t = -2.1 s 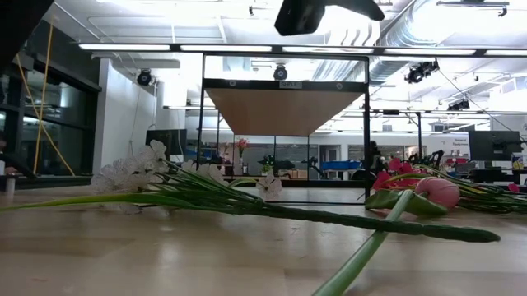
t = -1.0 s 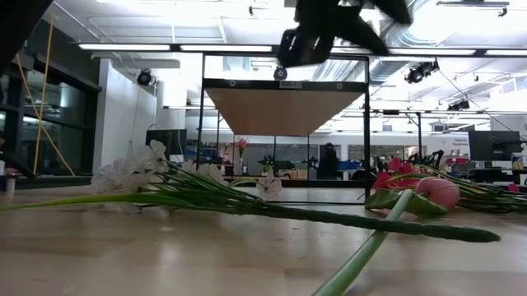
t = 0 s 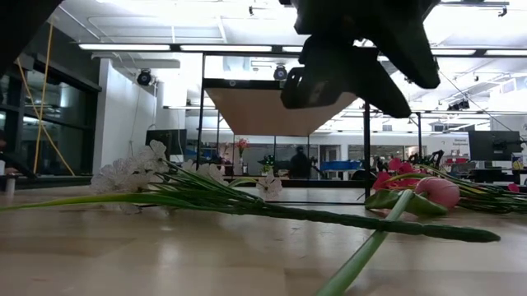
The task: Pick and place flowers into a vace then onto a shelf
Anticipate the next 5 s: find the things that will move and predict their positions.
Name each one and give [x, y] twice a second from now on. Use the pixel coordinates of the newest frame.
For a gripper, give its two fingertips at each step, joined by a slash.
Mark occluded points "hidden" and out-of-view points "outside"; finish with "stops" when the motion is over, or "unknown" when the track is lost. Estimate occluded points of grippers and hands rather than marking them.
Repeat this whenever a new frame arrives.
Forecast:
pink tulip: [397, 215] [397, 215] [397, 215] [397, 215] [397, 215] [394, 217] [385, 219] [379, 219] [367, 218] [366, 205] [363, 176]
white flower bunch: [210, 196] [210, 196] [210, 196] [210, 196] [210, 196] [209, 196] [207, 198] [207, 199] [206, 200] [204, 196] [198, 181]
bright pink flower bunch: [450, 188] [450, 188] [450, 188] [450, 188] [450, 188] [450, 188] [450, 188] [450, 188] [452, 188] [462, 186] [465, 185]
black robot gripper: [404, 114]/[432, 86] [404, 122]/[433, 96] [403, 136]/[432, 113] [401, 150]/[431, 131] [401, 167]/[433, 152] [392, 206]/[425, 198] [379, 221]/[410, 216] [378, 228]/[408, 225] [382, 228]/[401, 226] [405, 214]/[414, 212] [405, 179]/[415, 177]

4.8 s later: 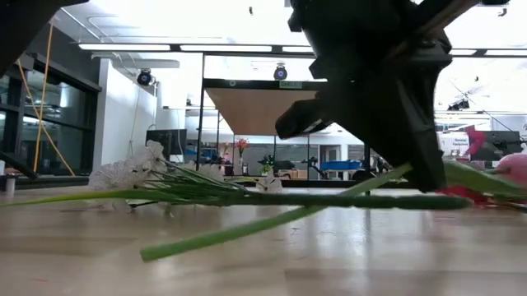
pink tulip: [380, 189] [338, 155] [369, 132] [397, 107] [406, 84] [386, 47] hidden hidden hidden hidden hidden
white flower bunch: [203, 187] [190, 171] [182, 177] [173, 189] [169, 202] stops
black robot gripper: [425, 190]/[436, 188] [375, 162]/[384, 160] [394, 133]/[403, 131] [411, 105]/[420, 102] [416, 85]/[426, 82] [391, 50]/[400, 46] outside outside outside outside outside

